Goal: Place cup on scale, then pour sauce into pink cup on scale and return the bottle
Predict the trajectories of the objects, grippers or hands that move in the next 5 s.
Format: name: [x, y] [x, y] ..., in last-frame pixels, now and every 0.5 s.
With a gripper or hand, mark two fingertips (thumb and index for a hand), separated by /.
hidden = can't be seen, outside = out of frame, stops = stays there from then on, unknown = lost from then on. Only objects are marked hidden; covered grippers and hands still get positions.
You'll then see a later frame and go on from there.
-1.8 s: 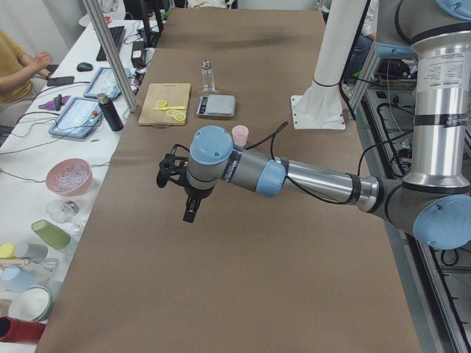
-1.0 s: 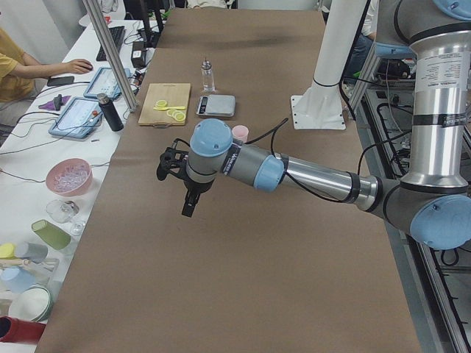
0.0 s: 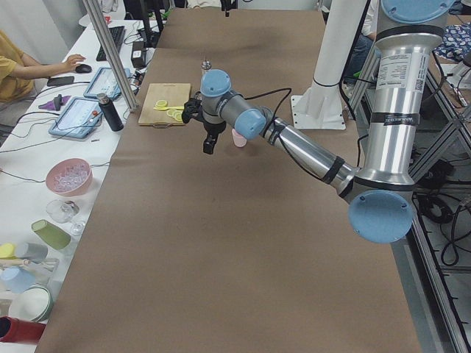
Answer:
hand on the left: [78, 61]/[85, 58] [62, 68]/[69, 67] [47, 74]/[52, 76] [31, 81]/[36, 85] stops
hand on the right: outside outside outside [1, 15]/[1, 10] [1, 13]/[1, 8] [2, 11]/[1, 6] [3, 13]/[2, 8] [4, 21]/[2, 16] [4, 29]/[2, 23] [11, 39]/[9, 35] [27, 53]/[31, 56]
robot's left gripper: [210, 153]/[218, 134] [219, 132]/[225, 113] [223, 129]/[229, 113] [229, 132]/[236, 118] [226, 141]/[233, 129] [225, 144]/[233, 132] [225, 144]/[233, 132] [229, 147]/[237, 135] [235, 149]/[243, 136] [239, 145]/[243, 138] [239, 139]/[239, 139]
robot's right gripper: [227, 18]/[224, 13] [226, 25]/[221, 20] [225, 36]/[220, 32] [224, 45]/[218, 41] [222, 52]/[215, 48] [222, 60]/[214, 56] stops

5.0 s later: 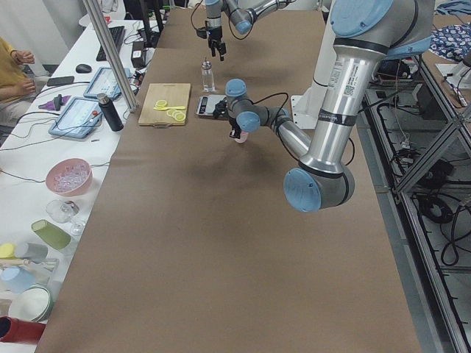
pink cup: [240, 132] [230, 103] [221, 96] [213, 92] [212, 94] [216, 100] stops
hand on the left: [31, 82]/[35, 87] [34, 90]/[39, 94] [32, 96]/[36, 99] [30, 100]/[33, 105] [29, 102]/[32, 107] [29, 102]/[32, 107] [29, 102]/[32, 107] [29, 102]/[32, 107] [31, 101]/[34, 105] [40, 90]/[44, 95] [48, 80]/[54, 85]
hand on the right: [29, 54]/[33, 58] [45, 75]/[50, 76] [47, 78]/[51, 79] [46, 78]/[50, 80] [46, 79]/[50, 80] [46, 79]/[50, 80] [46, 79]/[50, 80] [46, 79]/[50, 80] [46, 79]/[50, 80] outside outside
robot's left gripper: [238, 138]/[238, 137] [227, 107]/[227, 107] [217, 92]/[217, 92] [209, 93]/[209, 93] [210, 101]/[210, 100] [215, 105]/[215, 105] [216, 102]/[216, 102] [215, 102]/[216, 100] [213, 103]/[219, 92] [213, 96]/[220, 84] [208, 92]/[216, 79]

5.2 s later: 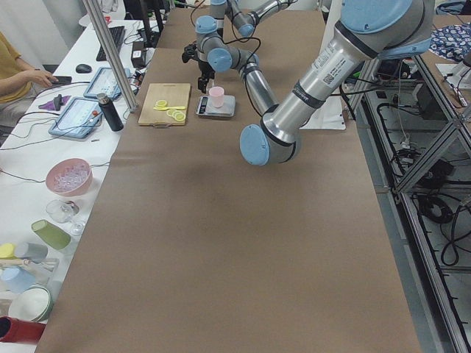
hand on the left: [52, 76]/[58, 81] [38, 87]/[44, 91] [28, 94]/[34, 98] [27, 98]/[32, 101] [20, 100]/[25, 104] [13, 103]/[19, 106] [7, 105]/[13, 108] outside outside outside outside
robot's left gripper: [204, 93]/[212, 81] [199, 95]/[207, 82] [198, 95]/[206, 82] [197, 95]/[205, 82] [198, 102]/[207, 89] [196, 116]/[205, 103] [191, 130]/[201, 116] [186, 133]/[197, 120] stops
robot's right gripper: [220, 64]/[210, 60] [221, 67]/[212, 63] [221, 70]/[211, 66] [220, 73]/[211, 68] [217, 73]/[209, 67] [217, 74]/[209, 68] [217, 77]/[209, 70] [215, 79]/[206, 73] stops

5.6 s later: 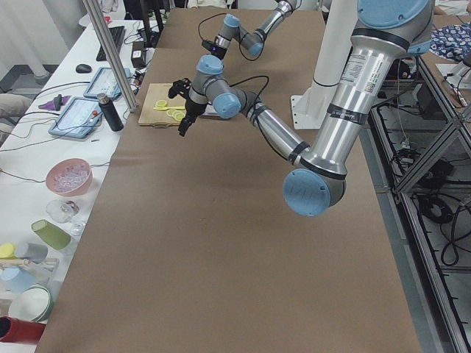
robot's left gripper: [182, 136]/[192, 123] [181, 136]/[191, 124] [181, 136]/[191, 123] [181, 136]/[191, 124] [175, 148]/[186, 134] [163, 174]/[175, 156] [157, 202]/[168, 181] [158, 223]/[168, 201] [163, 228]/[172, 205] stops
robot's right gripper: [211, 81]/[206, 76] [210, 80]/[205, 76] [209, 79]/[203, 74] [208, 73]/[203, 67] [210, 67]/[205, 61] [214, 67]/[208, 60] [216, 68]/[211, 60] [218, 67]/[212, 58] [220, 66]/[215, 57] [221, 69]/[214, 60] [213, 70]/[207, 60]

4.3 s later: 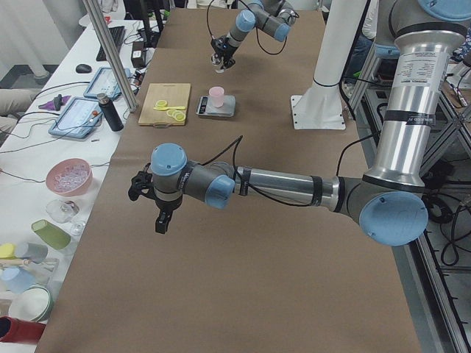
clear glass sauce bottle: [217, 63] [212, 64] [206, 64] stops
robot's left gripper: [164, 230]/[174, 207] [165, 229]/[174, 205] [166, 228]/[175, 204] [167, 229]/[175, 206] [167, 230]/[176, 206] [169, 230]/[177, 206] [170, 233]/[178, 208] [171, 235]/[179, 210] stops
robot's right gripper: [222, 69]/[215, 60] [216, 69]/[209, 60] [208, 71]/[202, 61] [204, 68]/[198, 57] [204, 67]/[198, 57] [207, 69]/[201, 59] stops

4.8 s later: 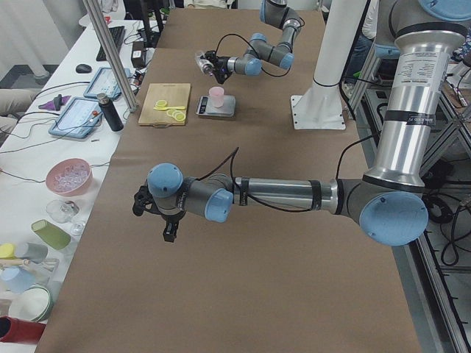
clear glass sauce bottle: [204, 63] [204, 64] [205, 64] [207, 64] [211, 64] [210, 60] [206, 51] [204, 39] [205, 35] [209, 33] [212, 32]
robot's left gripper: [173, 236]/[180, 211] [174, 236]/[181, 211] [174, 236]/[181, 211] [173, 235]/[180, 210] [170, 233]/[178, 208] [165, 232]/[173, 207] [161, 228]/[171, 203] [159, 226]/[169, 201] [157, 225]/[167, 200] stops
robot's right gripper: [207, 68]/[202, 59] [206, 69]/[201, 60] [206, 69]/[201, 59] [208, 70]/[204, 60] [214, 69]/[209, 58] [213, 71]/[208, 61] [208, 57]/[204, 48] [206, 46]/[203, 38] [207, 40]/[205, 34] [209, 38]/[207, 33] [214, 36]/[212, 32]

